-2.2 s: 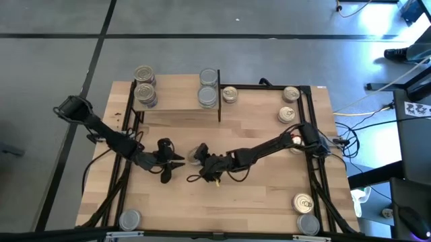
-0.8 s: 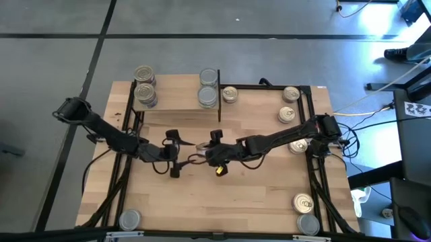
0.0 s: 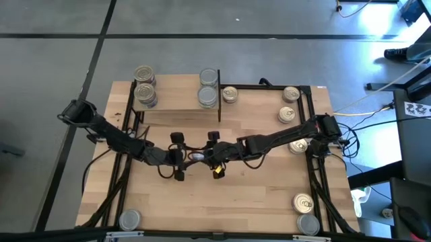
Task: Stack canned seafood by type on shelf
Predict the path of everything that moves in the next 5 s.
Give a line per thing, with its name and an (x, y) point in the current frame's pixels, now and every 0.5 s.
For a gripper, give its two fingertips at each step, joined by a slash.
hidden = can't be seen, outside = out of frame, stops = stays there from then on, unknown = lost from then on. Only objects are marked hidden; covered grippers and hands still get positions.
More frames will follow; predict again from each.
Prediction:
silver pull-tab can: (198, 155) (191, 131) (185, 106) (178, 86) (173, 83) (169, 81) (165, 80) stops
robot's left gripper: (200, 150)/(201, 159) (202, 139)/(203, 147) (192, 110)/(195, 119) (174, 84)/(179, 92) (169, 81)/(174, 88) (165, 77)/(170, 85) (164, 78)/(171, 88) (167, 79)/(174, 89) (162, 76)/(170, 86) (173, 89)/(179, 99) (157, 88)/(163, 99)
robot's right gripper: (201, 162)/(199, 152) (233, 179)/(227, 161) (241, 179)/(238, 162) (236, 176)/(234, 160) (234, 171)/(233, 155) stops

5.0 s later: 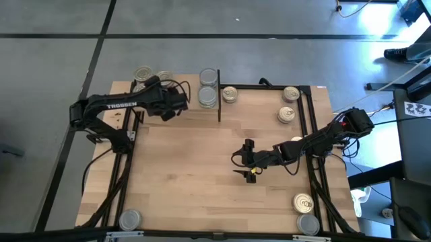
silver pull-tab can: (230, 95) (230, 95) (230, 95) (230, 95) (230, 95) (230, 95) (230, 95) (230, 95) (234, 102) (233, 120) (226, 138)
robot's left gripper: (157, 88)/(163, 99) (156, 89)/(161, 100) (181, 113)/(186, 126) (180, 146)/(183, 159) (174, 159)/(178, 172) stops
robot's right gripper: (233, 171)/(233, 155) (233, 171)/(233, 155) (233, 168)/(233, 152) (232, 166)/(233, 150) (232, 149)/(237, 135) (235, 119)/(243, 108) (236, 94)/(245, 85) (230, 96)/(239, 87) (237, 108)/(244, 98) (235, 126)/(240, 114) (230, 145)/(233, 132)

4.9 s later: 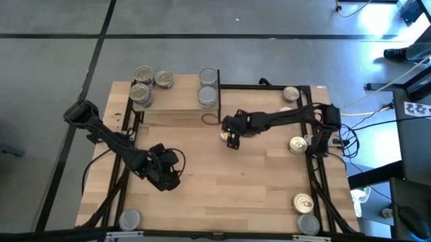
silver pull-tab can: (228, 134) (215, 155) (212, 160) (212, 160) (212, 160) (211, 159) (209, 159) stops
robot's left gripper: (176, 160)/(181, 170) (178, 160)/(183, 171) (189, 156)/(194, 167) (205, 155)/(207, 164) (207, 157)/(207, 159) (205, 159)/(205, 159) (202, 159)/(202, 159) stops
robot's right gripper: (232, 140)/(235, 127) (218, 160)/(220, 146) (212, 162)/(212, 147) (226, 166)/(225, 151) (226, 168)/(225, 152) (226, 168)/(225, 152) (225, 167)/(223, 152) (221, 168)/(216, 154) (217, 165)/(211, 154) (214, 160)/(208, 152) (213, 160)/(208, 155)

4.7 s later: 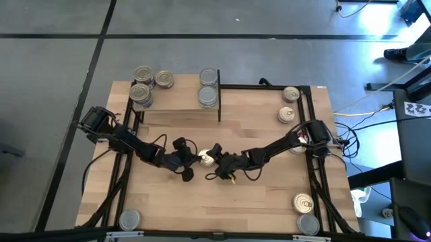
silver pull-tab can: (207, 157) (207, 157) (210, 156) (212, 156) (210, 156) (209, 158) (205, 148) (197, 128) (179, 91) hidden hidden
robot's left gripper: (200, 158)/(200, 158) (200, 156)/(200, 156) (200, 158)/(200, 158) (200, 149)/(201, 162) (203, 150)/(203, 164) (208, 154)/(207, 163) (206, 150)/(206, 159) (196, 126)/(198, 135) (177, 88)/(180, 96) (163, 71)/(167, 79) (162, 67)/(166, 75)
robot's right gripper: (214, 161)/(207, 153) (212, 159)/(209, 153) (216, 161)/(214, 154) (216, 161)/(215, 153) (213, 161)/(212, 153) (212, 164)/(211, 155) (223, 167)/(222, 153) (241, 169)/(240, 155) stops

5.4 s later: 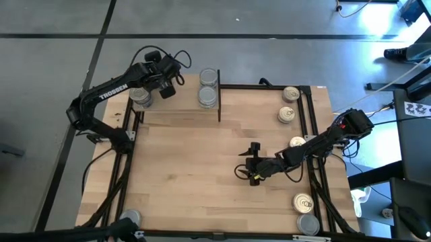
silver pull-tab can: (286, 115) (286, 115) (286, 115) (286, 115) (286, 115) (286, 115) (286, 115) (286, 115) (279, 121) (264, 132) (246, 145)
robot's left gripper: (162, 68)/(165, 76) (160, 67)/(166, 77) (164, 72)/(169, 84) (172, 75)/(177, 87) (186, 106)/(189, 119) (193, 145)/(194, 158) (192, 155)/(195, 166) (193, 152)/(196, 163) stops
robot's right gripper: (238, 170)/(239, 156) (238, 170)/(239, 156) (238, 170)/(239, 156) (238, 170)/(238, 156) (238, 170)/(238, 156) (246, 154)/(250, 141) (265, 120)/(274, 111) (285, 110)/(287, 109) (278, 117)/(279, 116) (259, 132)/(260, 132) (244, 146)/(244, 146)

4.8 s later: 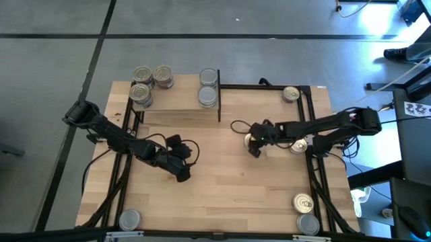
silver pull-tab can: (253, 141) (237, 151) (230, 157) (226, 161) (226, 161) (226, 160) (225, 160) stops
robot's left gripper: (192, 151)/(196, 162) (193, 150)/(196, 162) (207, 151)/(210, 163) (215, 152)/(217, 161) (222, 157)/(222, 161) (222, 161)/(222, 162) (219, 161)/(219, 161) stops
robot's right gripper: (251, 141)/(252, 140) (236, 152)/(236, 151) (224, 157)/(224, 156) (230, 155)/(230, 155) (235, 154)/(235, 153) (235, 156)/(235, 151) (237, 168)/(235, 159) (233, 168)/(229, 160) (233, 168)/(226, 157) (231, 162)/(224, 154) (229, 160)/(224, 155)

